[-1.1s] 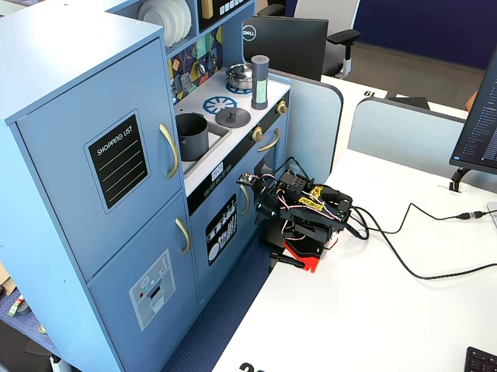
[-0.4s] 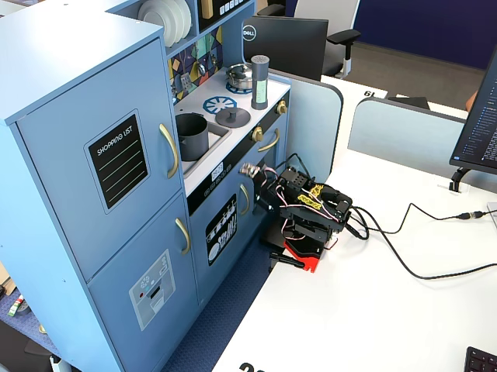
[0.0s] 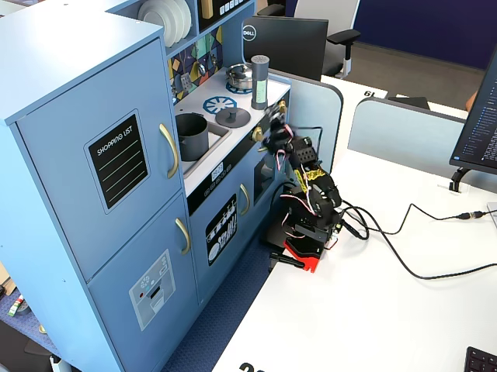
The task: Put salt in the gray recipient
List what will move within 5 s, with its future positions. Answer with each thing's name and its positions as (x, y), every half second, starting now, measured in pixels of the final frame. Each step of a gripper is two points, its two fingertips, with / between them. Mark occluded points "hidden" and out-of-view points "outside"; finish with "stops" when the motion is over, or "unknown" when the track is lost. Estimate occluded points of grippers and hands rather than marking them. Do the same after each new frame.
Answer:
gray salt shaker with green label: (259, 82) (259, 82) (259, 82) (256, 80) (252, 79) (228, 85) (198, 94) (179, 98) (180, 104) (179, 106) (178, 108)
black robot gripper: (259, 151)/(265, 149) (259, 99)/(276, 98) (250, 91)/(269, 91) (246, 83)/(265, 84) (242, 75)/(260, 77) (219, 77)/(232, 87) (192, 82)/(200, 102) (177, 85)/(179, 110) (177, 93)/(180, 116) stops

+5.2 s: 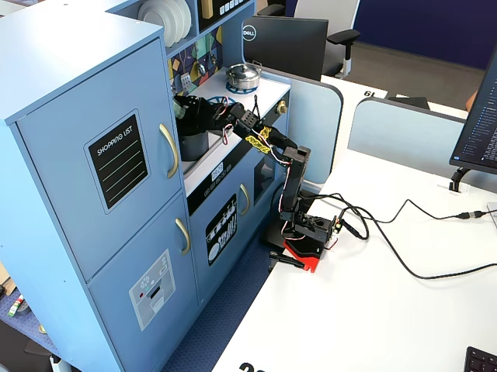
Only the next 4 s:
gray salt shaker with green label: (177, 109) (191, 84) (250, 68) (252, 76) (254, 82) stops
black robot gripper: (174, 97)/(177, 120) (185, 71)/(190, 91) (238, 63)/(257, 67) (241, 71)/(259, 74) (243, 78)/(262, 79) (247, 82)/(265, 83) (255, 120)/(264, 118) (252, 201)/(256, 199) (255, 222)/(259, 219)

